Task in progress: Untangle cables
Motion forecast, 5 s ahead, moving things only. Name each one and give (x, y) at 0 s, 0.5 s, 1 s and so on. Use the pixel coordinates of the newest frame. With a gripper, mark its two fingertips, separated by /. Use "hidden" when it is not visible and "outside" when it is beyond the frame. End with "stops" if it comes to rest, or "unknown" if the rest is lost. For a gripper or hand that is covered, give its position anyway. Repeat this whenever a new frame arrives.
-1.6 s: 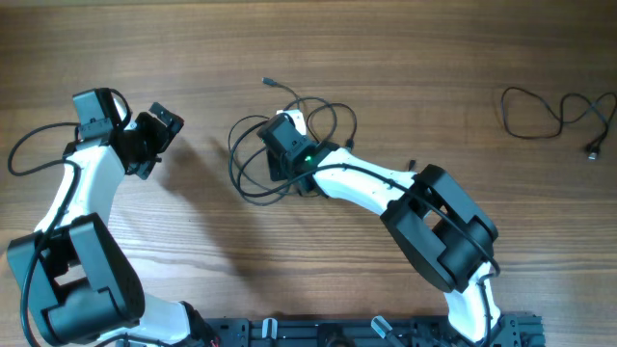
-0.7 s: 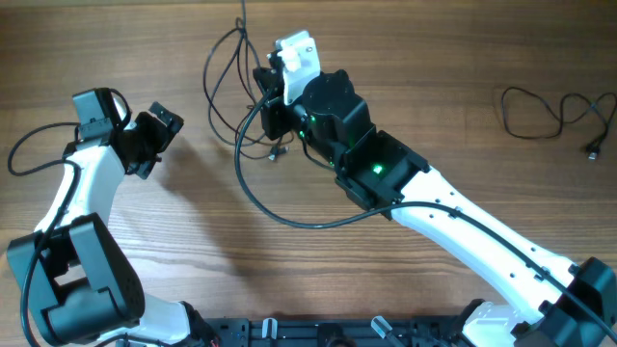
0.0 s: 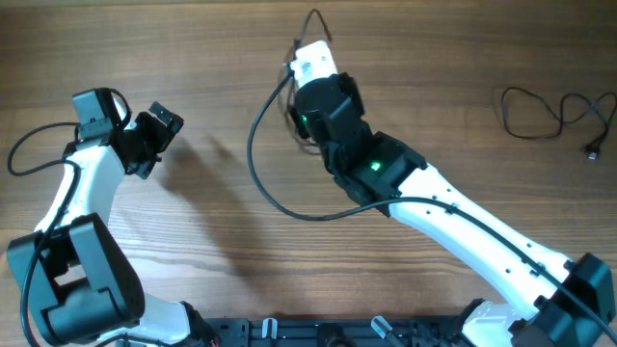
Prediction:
thin black cable: (305, 101) (290, 113) (276, 125) (271, 132) (273, 136) (275, 139) (278, 140) (281, 140) (283, 135) (286, 129) (290, 125)
thick dark cable: (307, 85) (295, 100) (284, 115) (282, 125) (286, 132) (289, 133) (290, 134) (291, 135) (336, 148) (392, 164) (448, 155)
robot's left gripper: (158, 154)/(182, 120) (175, 135)/(196, 112) (202, 118)/(212, 112) (201, 119)/(219, 110) (208, 115)/(219, 113) (206, 116)/(216, 113) (207, 116)/(212, 114) (228, 119)/(231, 118) (214, 122)/(215, 122) stops
robot's right gripper: (309, 75)/(309, 75) (288, 121)/(288, 121) (316, 109)/(316, 109) (322, 105)/(322, 105) (322, 105)/(323, 105) (339, 99)/(341, 100) (339, 103)/(340, 104) (339, 104)/(339, 104) (323, 74)/(324, 74) (395, 21)/(395, 21) outside

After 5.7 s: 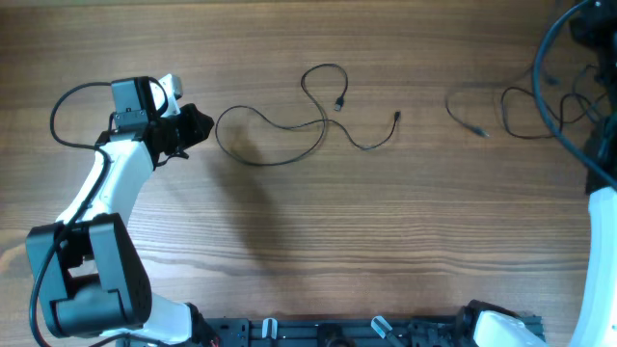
thick dark cable: (525, 92) (498, 108) (488, 120) (492, 130) (492, 129) (492, 128) (492, 128) (497, 127) (516, 121) (535, 114) (534, 116)
robot's right gripper: outside (562, 26)/(562, 27) (533, 95)/(533, 95) (524, 101)/(557, 134) (506, 142)/(544, 174) (436, 152)/(467, 180) (376, 131)/(406, 145) (379, 157)/(416, 170) (425, 154)/(467, 168) (449, 150)/(487, 174) (406, 140)/(441, 162)

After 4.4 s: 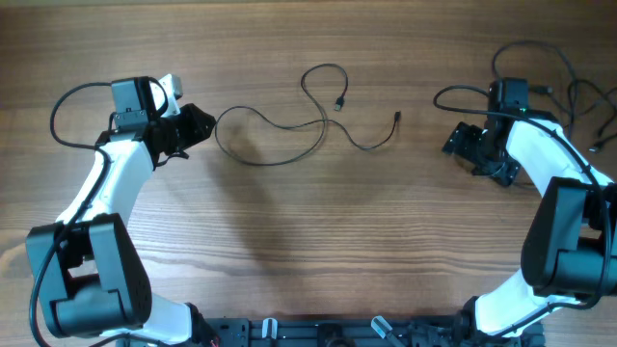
robot's left gripper: (207, 125)/(214, 121) (207, 125)/(214, 121) (207, 125)/(214, 121) (207, 125)/(214, 121) (207, 125)/(214, 121) (206, 125)/(215, 120) (211, 125)/(211, 125) (234, 91)/(235, 91) (291, 96)/(297, 95) (290, 114)/(299, 112) (291, 138)/(295, 137)
robot's right gripper: (452, 151)/(491, 174) (417, 140)/(451, 165) (362, 135)/(398, 152) (314, 135)/(350, 148) (284, 141)/(322, 151) (294, 135)/(333, 146) (297, 139)/(337, 150) (345, 135)/(381, 156) (376, 133)/(408, 162) stops

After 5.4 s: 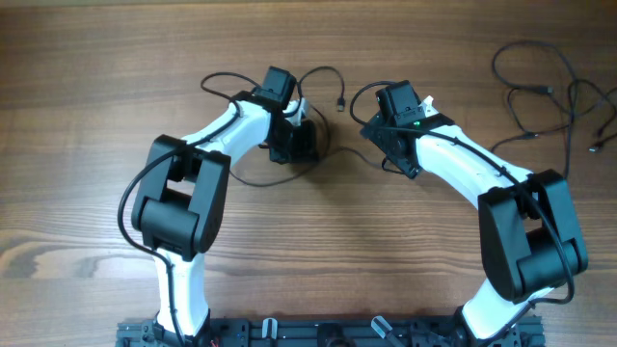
thin black cable: (311, 136) (311, 137) (311, 138) (312, 140) (315, 147) stops
robot's left gripper: (317, 158)/(318, 158) (306, 132)/(307, 132) (242, 118)/(245, 117) (238, 144)/(242, 143) (272, 161)/(276, 160) (313, 175)/(318, 175) (294, 117)/(298, 116) (292, 80)/(292, 80) (292, 84)/(292, 84) (335, 112)/(337, 112) (340, 119)/(340, 119)

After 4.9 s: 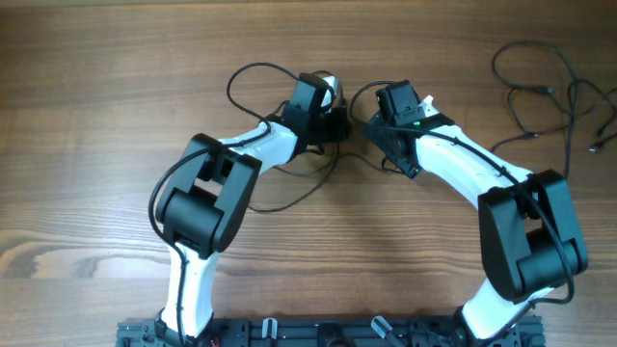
thin black cable: (315, 148) (315, 148) (315, 148) (324, 153) (336, 160) (342, 163) (342, 163) (342, 163) (341, 162) (340, 160) (338, 156)
robot's left gripper: (348, 124)/(348, 124) (290, 97)/(290, 97) (253, 162)/(256, 160) (245, 176)/(246, 176) (285, 212)/(286, 212) (270, 189)/(272, 187) (231, 168)/(262, 146) stops
robot's right gripper: (374, 130)/(405, 159) (372, 131)/(404, 159) (338, 137)/(374, 160) (303, 160)/(339, 186) (312, 157)/(347, 184) (323, 156)/(361, 179) (328, 157)/(366, 180) (331, 160)/(362, 178) (335, 163)/(359, 176) (350, 165)/(353, 166) (340, 167)/(354, 171)

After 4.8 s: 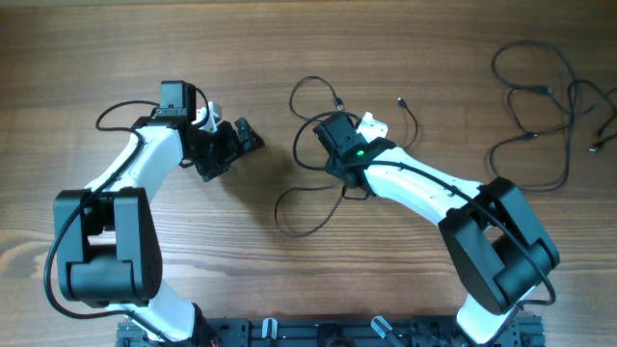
thin black cable: (339, 157) (335, 155) (331, 154) (337, 150) (382, 138) (427, 127) (459, 119) (443, 128) stops
robot's right gripper: (348, 164)/(349, 164) (335, 173)/(356, 178) (347, 172)/(348, 172) (338, 127)/(339, 127) (488, 56)/(489, 57) (521, 91)/(522, 92) (488, 109)/(490, 109) (448, 116)/(467, 120) (436, 115)/(479, 125) (422, 86)/(464, 98) (414, 89)/(454, 101)

